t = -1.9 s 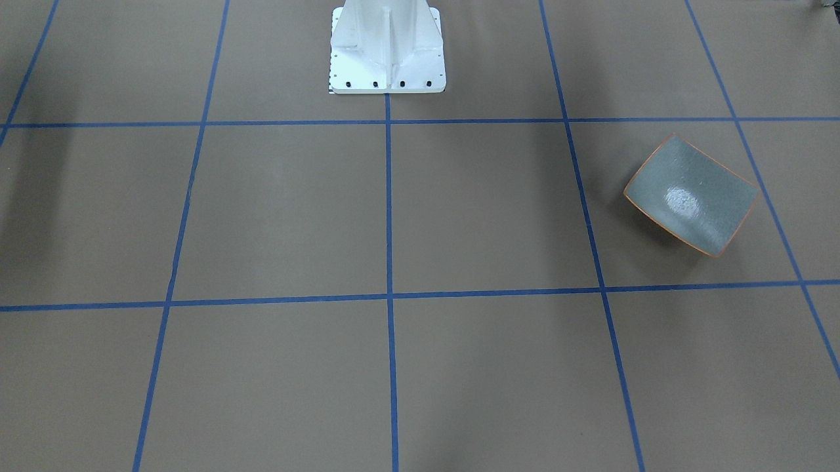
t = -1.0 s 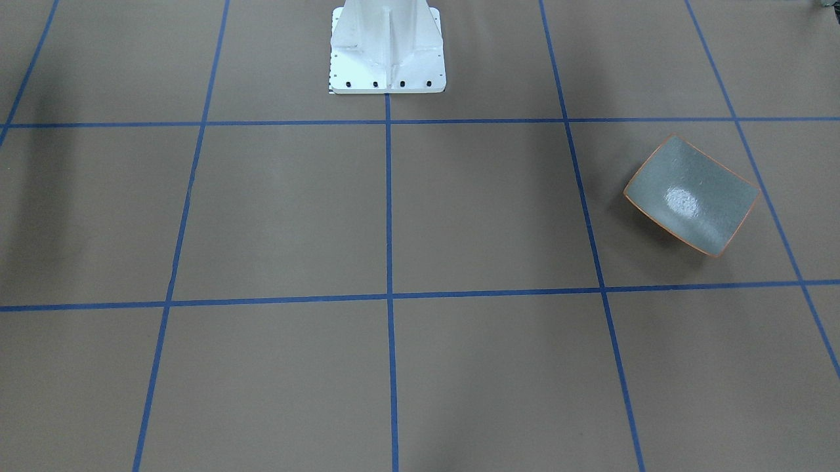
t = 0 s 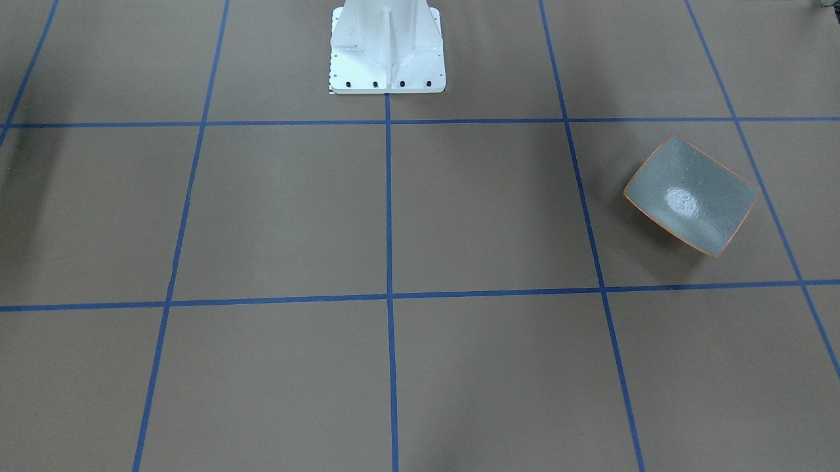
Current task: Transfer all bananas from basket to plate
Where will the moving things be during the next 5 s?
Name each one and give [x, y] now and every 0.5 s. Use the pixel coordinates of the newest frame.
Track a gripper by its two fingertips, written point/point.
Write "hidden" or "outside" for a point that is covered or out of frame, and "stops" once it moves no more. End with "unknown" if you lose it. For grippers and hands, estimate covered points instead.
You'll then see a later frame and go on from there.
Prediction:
yellow banana: hidden hidden hidden hidden hidden hidden hidden hidden hidden [108, 223] [175, 202]
robot's left gripper: outside outside outside outside outside outside outside outside outside outside [823, 141]/[779, 113]
robot's right gripper: outside outside outside outside outside outside outside outside outside [65, 248]/[36, 252] [213, 231]/[188, 234]

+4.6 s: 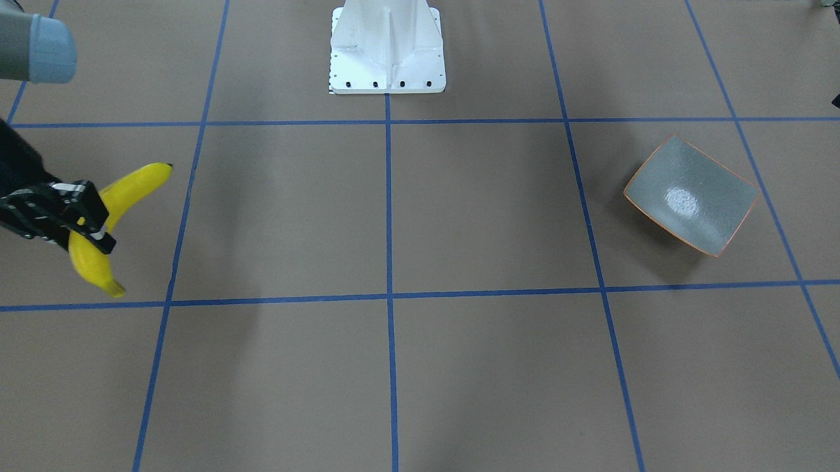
yellow banana: [108, 223] [202, 193] [296, 164] [337, 145] [366, 128] [393, 113] [405, 115] [416, 117] [457, 127] [551, 152] [646, 178]
robot's left gripper: outside/[839, 108] [782, 142]/[740, 112] [581, 135]/[540, 97] [480, 106]/[440, 61] [444, 89]/[406, 41] [431, 81]/[396, 36] [423, 75]/[395, 39] [416, 69]/[401, 49] [460, 96]/[446, 81] [573, 139]/[558, 130] [659, 151]/[642, 144]
robot's right gripper: [113, 247]/[87, 251] [245, 220]/[221, 224] [311, 183]/[287, 189] [360, 152]/[336, 161] [390, 133]/[366, 144] [403, 123]/[379, 135] [410, 116]/[386, 128] [414, 110]/[379, 129] [382, 127]/[328, 153] [264, 190]/[210, 209] [124, 217]/[63, 236]

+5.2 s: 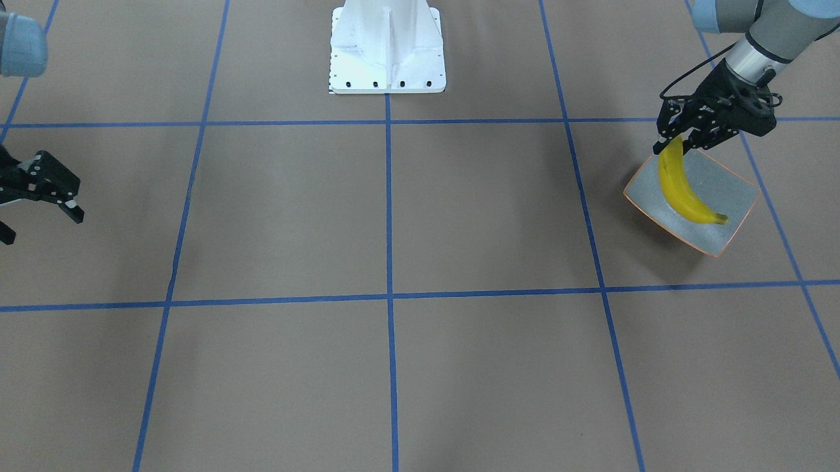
robot's left gripper: [673, 159]/[656, 153] [684, 170]/[667, 164] [692, 168]/[662, 156] [723, 151]/[682, 130] [725, 149]/[685, 127] [725, 149]/[684, 127] [723, 149]/[682, 126] [722, 150]/[681, 126] [722, 150]/[681, 127] [711, 153]/[671, 130] [647, 157]/[609, 131]
robot's right gripper: [80, 220]/[17, 240] outside outside outside outside outside outside outside outside outside outside

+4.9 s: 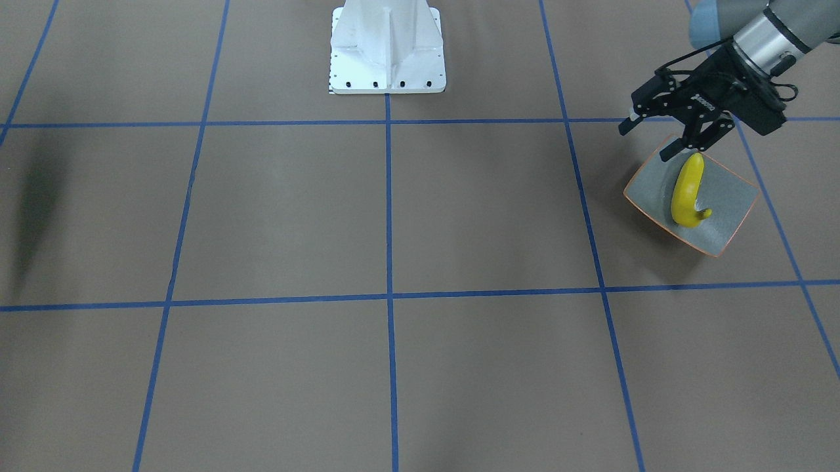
greenish-yellow banana: hidden hidden [312, 189] [331, 176] [367, 153] [399, 131] [402, 125] [474, 142] [546, 159] [608, 175] [639, 185]
robot's left gripper: [662, 157]/[624, 132] [562, 148]/[524, 119] [472, 127]/[433, 94] [428, 101]/[389, 64] [424, 99]/[385, 62] [418, 97]/[384, 63] [405, 89]/[389, 73] [428, 101]/[412, 87] [532, 136]/[517, 126] [619, 147]/[603, 139] [669, 157]/[652, 149]
robot's right gripper: outside [77, 269]/[53, 274] [257, 221]/[235, 226] [364, 177]/[342, 185] [391, 150]/[370, 160] [403, 133]/[382, 144] [406, 123]/[384, 136] [399, 112]/[351, 141] [289, 180]/[238, 199] [152, 213]/[94, 231] [29, 231]/outside

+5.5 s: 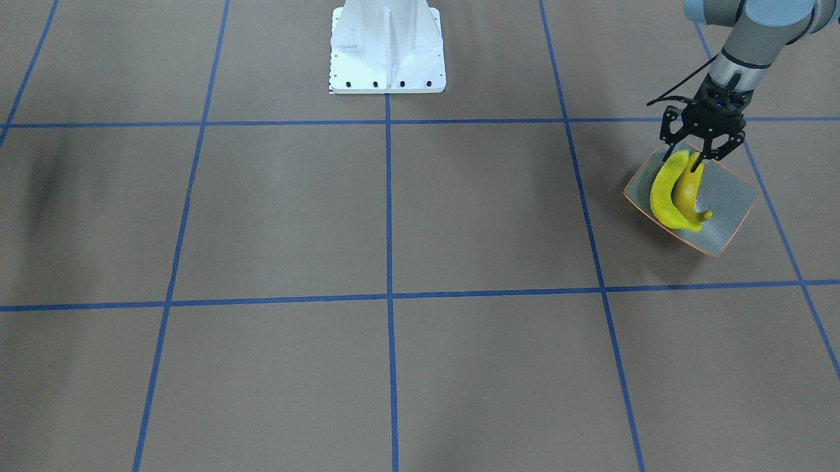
robot's left gripper: [689, 170]/[667, 161] [697, 165]/[654, 146] [701, 159]/[658, 135] stops

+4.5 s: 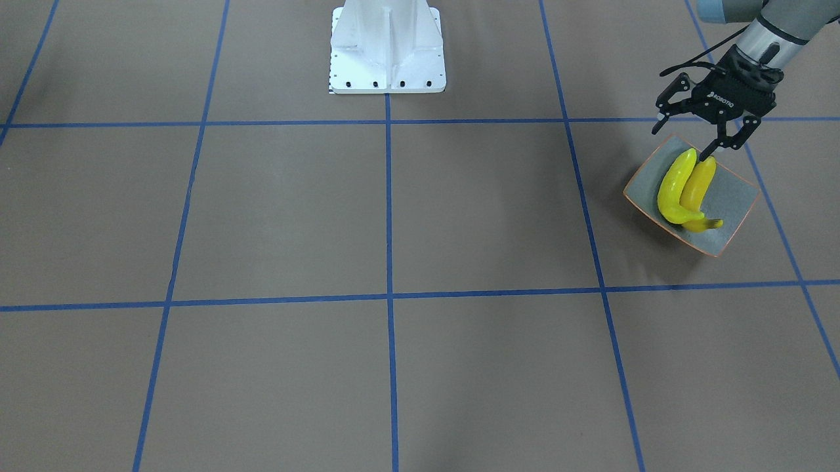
yellow banana: hidden hidden hidden hidden hidden hidden [111, 293] [221, 234] [332, 175] [414, 130] [416, 124]
robot's left gripper: [699, 159]/[655, 134] [698, 159]/[655, 134] [697, 158]/[654, 134] [696, 159]/[653, 134] [666, 168]/[623, 145] [590, 178]/[549, 152] [503, 160]/[462, 128] [475, 148]/[434, 116] [459, 146]/[419, 117] [445, 136]/[406, 109] [435, 129]/[396, 100]
robot's right gripper: outside outside outside outside outside outside [165, 253]/[138, 266] [320, 166]/[300, 184] [386, 115]/[369, 135] [407, 97]/[391, 119] [412, 89]/[396, 112]

